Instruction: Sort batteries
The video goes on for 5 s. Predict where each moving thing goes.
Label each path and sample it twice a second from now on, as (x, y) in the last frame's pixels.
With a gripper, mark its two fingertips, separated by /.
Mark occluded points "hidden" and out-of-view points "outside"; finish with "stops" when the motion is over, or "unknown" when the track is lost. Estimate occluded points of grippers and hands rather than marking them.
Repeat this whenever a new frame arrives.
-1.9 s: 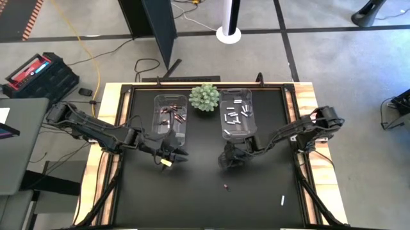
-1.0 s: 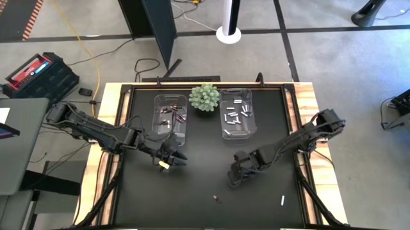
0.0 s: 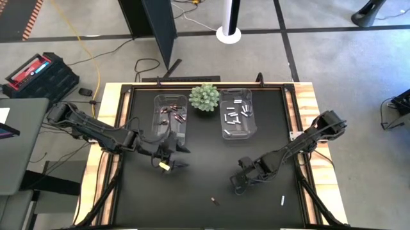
left gripper: (190, 165)/(191, 152) (190, 173)/(195, 162) (193, 183)/(200, 173) (201, 199)/(208, 189) (212, 207)/(218, 197) (220, 207)/(223, 201) (224, 201)/(227, 198) (228, 193)/(230, 190) (232, 185)/(233, 182) (233, 179)/(234, 176) (235, 175)/(236, 172)
right gripper: (236, 183)/(233, 177) (237, 184)/(233, 178) (238, 186)/(233, 180) (240, 191)/(235, 185) (241, 193)/(236, 186) (241, 194)/(236, 187) (243, 195)/(238, 189) (244, 197)/(239, 191) (246, 200)/(241, 193) stops

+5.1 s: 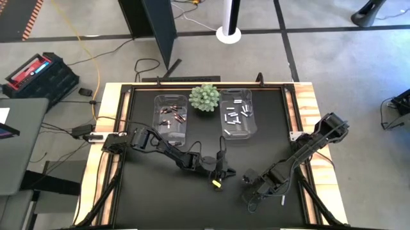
left gripper: (236, 174)/(236, 171) (238, 174)/(239, 171) (234, 166)/(235, 164) (214, 144)/(214, 141) (187, 115)/(186, 112) (183, 111)/(182, 108) (183, 113)/(182, 111) (183, 115)/(182, 113) stops
right gripper: (247, 201)/(242, 195) (248, 202)/(243, 195) (249, 203)/(244, 197) (248, 202)/(243, 195) (242, 194)/(237, 188) (237, 185)/(232, 179) (234, 180)/(230, 174) stops

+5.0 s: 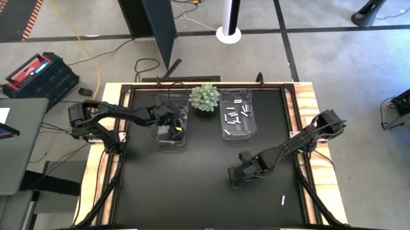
right gripper: (233, 178)/(229, 171) (233, 178)/(229, 171) (244, 181)/(240, 175) (262, 187)/(257, 181) (280, 193)/(275, 188) (285, 200)/(279, 195) (285, 202)/(279, 197) (285, 201)/(279, 197) (284, 200)/(280, 197) (281, 200)/(277, 197) (276, 200)/(273, 197)

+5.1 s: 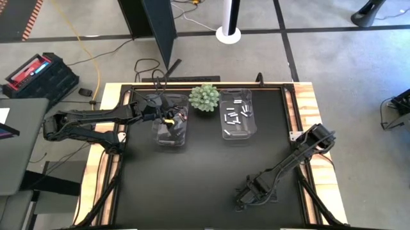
right gripper: (275, 200)/(272, 197) (275, 198)/(272, 196) (273, 190)/(270, 188) (265, 169)/(263, 166) (254, 136)/(252, 134) (241, 111)/(239, 109) (235, 108)/(233, 106) (233, 108)/(231, 105) (232, 107)/(230, 104) (233, 109)/(230, 104) (237, 108)/(234, 102)

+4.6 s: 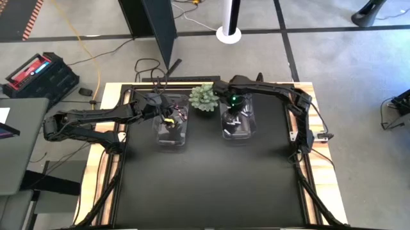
left gripper: (179, 111)/(177, 105) (178, 112)/(176, 106) (168, 112)/(166, 107) (160, 123)/(158, 118) (159, 132)/(158, 127) (160, 135)/(160, 130) stops
right gripper: (233, 109)/(230, 103) (238, 107)/(235, 101) (241, 117)/(238, 112) (240, 126)/(237, 120) (242, 128)/(240, 122) (244, 132)/(244, 126) (247, 136)/(248, 129) (248, 140)/(249, 133) (254, 141)/(253, 135) (256, 143)/(255, 137) (252, 145)/(252, 139)

